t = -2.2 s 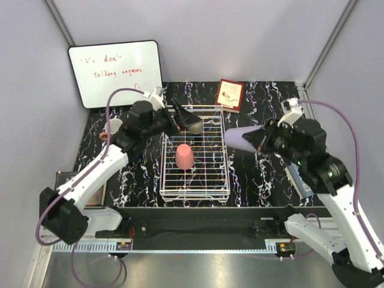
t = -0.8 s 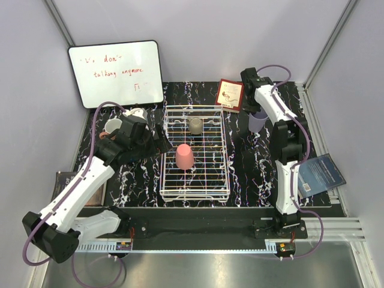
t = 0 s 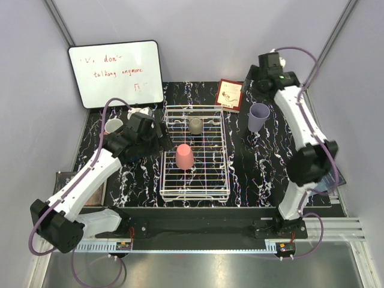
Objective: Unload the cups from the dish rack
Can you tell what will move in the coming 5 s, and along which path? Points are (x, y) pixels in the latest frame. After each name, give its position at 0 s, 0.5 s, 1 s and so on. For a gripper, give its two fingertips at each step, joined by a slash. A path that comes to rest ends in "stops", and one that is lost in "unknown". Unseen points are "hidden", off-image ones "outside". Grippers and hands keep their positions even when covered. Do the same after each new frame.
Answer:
pink plastic cup: (184, 157) (184, 157) (184, 157) (185, 157) (191, 151) (202, 129) (218, 134) (222, 136) (235, 130) (264, 113) (260, 106)
robot's left gripper: (153, 151)/(173, 146) (165, 144)/(186, 144) (173, 145)/(194, 145) (176, 152)/(196, 152) (180, 151)/(194, 152) (190, 122)/(200, 120) (213, 126)/(213, 123) (220, 133)/(220, 131) (219, 134)/(222, 132) (178, 136)/(192, 128) (167, 150)/(184, 143)
robot's right gripper: (245, 92)/(263, 99) (240, 126)/(258, 132) (241, 136)/(259, 142) (240, 142)/(258, 148) (240, 143)/(258, 149) (236, 137)/(252, 143) (231, 129)/(240, 133) (224, 129)/(228, 131) (228, 134)/(228, 134) (259, 109)/(259, 109) (257, 92)/(258, 92)

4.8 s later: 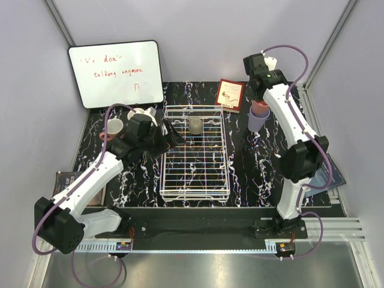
small beige cup: (196, 125) (196, 125) (196, 125) (196, 125) (196, 125) (196, 125) (204, 124) (205, 123) (199, 126) (200, 130) (207, 133)
robot's left gripper: (169, 149)/(185, 141) (165, 152)/(182, 145) (166, 153)/(183, 147) (167, 150)/(185, 144) (173, 128)/(192, 125) (182, 124)/(200, 122) (194, 122)/(212, 120) (196, 121)/(214, 119) (194, 123)/(207, 123) (193, 126)/(205, 124) (212, 135)/(213, 130)
robot's right gripper: (256, 98)/(257, 98) (261, 95)/(262, 95) (255, 102)/(255, 102) (247, 100)/(257, 103) (236, 97)/(249, 102) (237, 125)/(249, 128) (235, 131)/(247, 134) (235, 134)/(247, 137) (235, 135)/(247, 138) (235, 132)/(246, 135) (228, 136)/(236, 139)

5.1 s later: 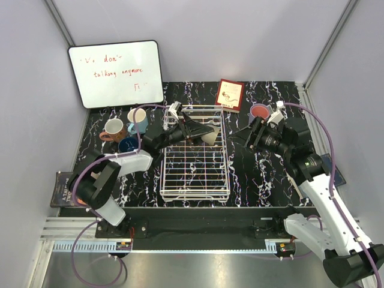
small beige cup: (209, 134) (215, 136) (215, 136) (216, 137) (219, 139) (217, 136) (217, 137) (218, 138) (219, 139) (222, 140) (224, 139)
robot's left gripper: (214, 135)/(213, 129) (221, 136)/(218, 132) (221, 135)/(218, 131) (222, 137)/(220, 133) (223, 138)/(222, 135) (222, 134)/(222, 132) (224, 137)/(223, 135) (223, 137)/(222, 135) (224, 139)/(223, 138) (224, 143)/(223, 140) (223, 144)/(222, 139)
robot's right gripper: (228, 136)/(235, 140) (225, 134)/(231, 137) (224, 134)/(229, 137) (227, 129)/(232, 131) (226, 129)/(231, 131) (226, 130)/(230, 133) (223, 131)/(226, 134) (222, 133)/(222, 133) (223, 135)/(223, 135) stops

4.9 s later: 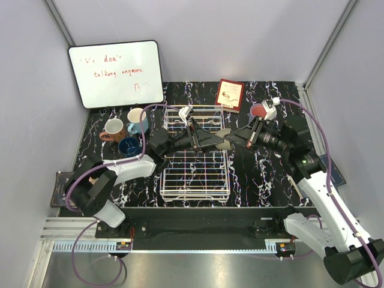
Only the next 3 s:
small beige cup: (223, 139) (233, 134) (261, 151) (260, 147) stops
robot's left gripper: (223, 144)/(223, 139) (204, 139)/(207, 132) (179, 142)/(193, 134) (166, 151)/(183, 144) (164, 153)/(181, 146) (162, 154)/(180, 147) (152, 151)/(172, 146)
robot's right gripper: (225, 136)/(225, 136) (234, 131)/(234, 131) (257, 148)/(257, 148) (256, 144)/(256, 144) (253, 144)/(253, 144) (248, 143)/(257, 145) (240, 127)/(261, 133)

